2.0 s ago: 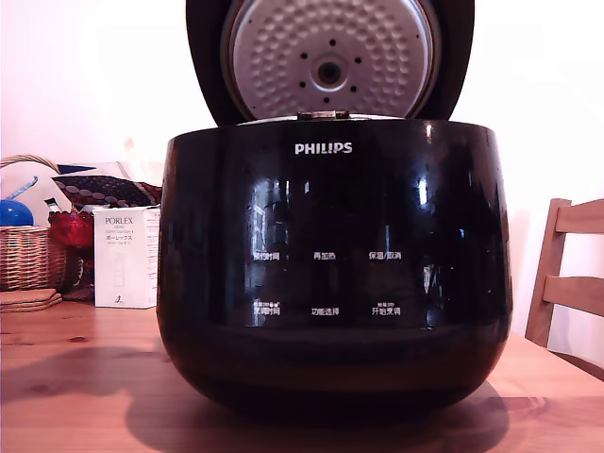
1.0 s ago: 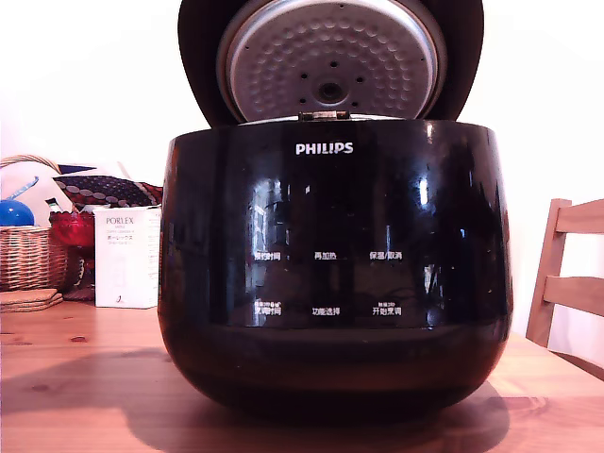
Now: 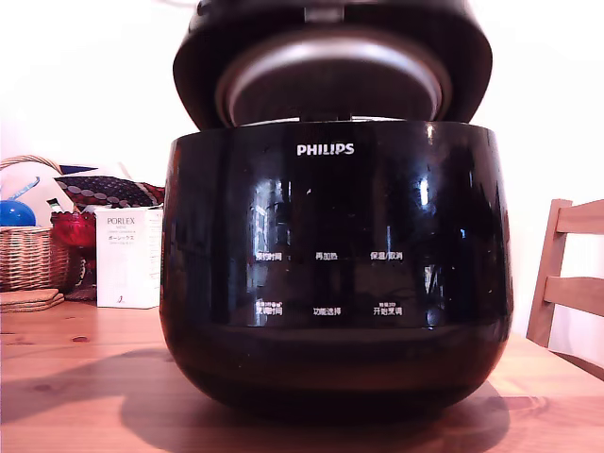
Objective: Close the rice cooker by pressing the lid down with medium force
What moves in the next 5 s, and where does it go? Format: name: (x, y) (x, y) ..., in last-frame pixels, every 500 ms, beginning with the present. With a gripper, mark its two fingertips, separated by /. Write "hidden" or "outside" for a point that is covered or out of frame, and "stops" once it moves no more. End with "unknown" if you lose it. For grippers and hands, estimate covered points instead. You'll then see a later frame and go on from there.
black rice cooker lid: (332, 64) (332, 67) (333, 69) (333, 74) (334, 83) stops
black robot gripper: outside (264, 17)/(260, 11) (269, 29)/(265, 22) (270, 42)/(266, 37) (268, 58)/(264, 53) (270, 59)/(266, 55) (269, 62)/(266, 57) (269, 64)/(265, 59) (268, 62)/(265, 57) (261, 43)/(261, 38) outside

